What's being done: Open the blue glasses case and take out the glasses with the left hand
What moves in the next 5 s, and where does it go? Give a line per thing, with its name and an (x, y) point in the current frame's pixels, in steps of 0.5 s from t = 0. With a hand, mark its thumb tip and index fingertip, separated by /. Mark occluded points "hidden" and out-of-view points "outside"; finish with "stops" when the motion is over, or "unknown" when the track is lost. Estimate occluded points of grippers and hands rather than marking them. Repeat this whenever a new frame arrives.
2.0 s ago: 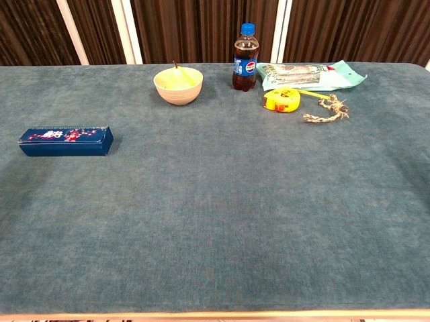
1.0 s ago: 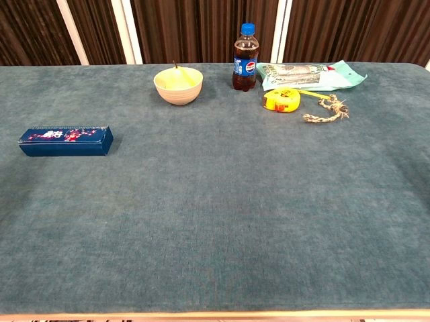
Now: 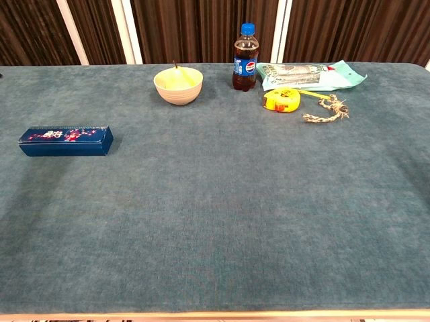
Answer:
blue glasses case: (67, 141) (67, 141) (67, 141) (67, 141) (68, 140) (69, 138) (71, 135) (75, 131) stops
left hand: outside (5, 135)/(34, 90) (18, 142)/(46, 102) (28, 143)/(55, 107) (33, 141)/(59, 111) (36, 137)/(62, 109) (43, 127)/(66, 105) (38, 108)/(54, 84) (43, 107)/(58, 72) (24, 132)/(46, 98) (10, 158)/(34, 131)

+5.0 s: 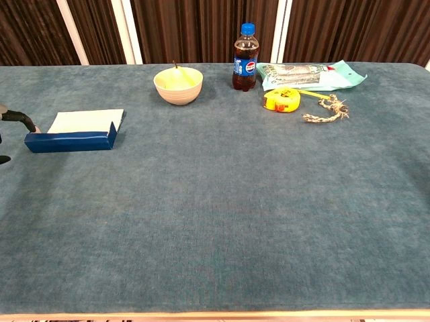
blue glasses case: (77, 131) (71, 134) (59, 155) (75, 170) (79, 170) (80, 171) (83, 175) stops
wire-frame glasses: hidden hidden (75, 149) (93, 156) (95, 156) (95, 157) stops
left hand: (10, 158)/(34, 131) (11, 167)/(32, 140) (44, 196)/(73, 165) (90, 181)/(117, 148) (88, 149)/(114, 118) (69, 144)/(91, 114) (56, 157)/(73, 135) (53, 149)/(67, 132) (77, 148)/(86, 136) (87, 149)/(95, 139) (90, 148)/(97, 138)

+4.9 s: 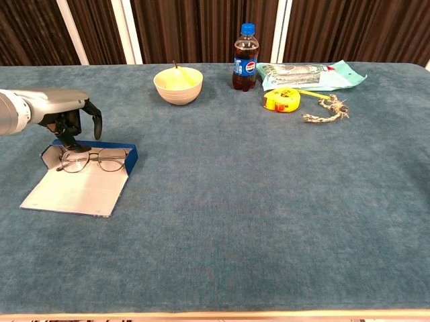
blue glasses case: (82, 176) (83, 176) (80, 175) (74, 160) (68, 153) stops
wire-frame glasses: (93, 160) (93, 159) (91, 158) (84, 144) (73, 145) (61, 167) (59, 169) stops
left hand: (91, 148)/(97, 138) (88, 147)/(95, 140) (85, 146)/(91, 140) (77, 131)/(83, 122) (69, 123)/(74, 114) (63, 123)/(69, 115) (58, 128)/(66, 107) (56, 135)/(62, 119) (54, 159)/(59, 147) (56, 162)/(60, 155) (57, 162)/(60, 158)

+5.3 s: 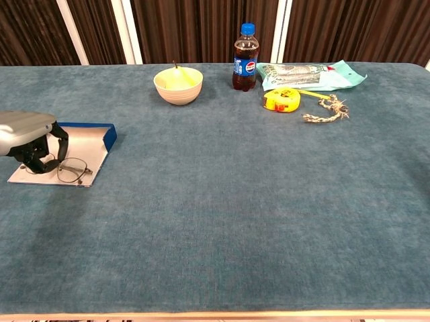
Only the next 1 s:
wire-frame glasses: (56, 168) (73, 164) (133, 170)
left hand: (58, 162)/(60, 160) (75, 158)/(77, 156) (132, 166)/(136, 162)

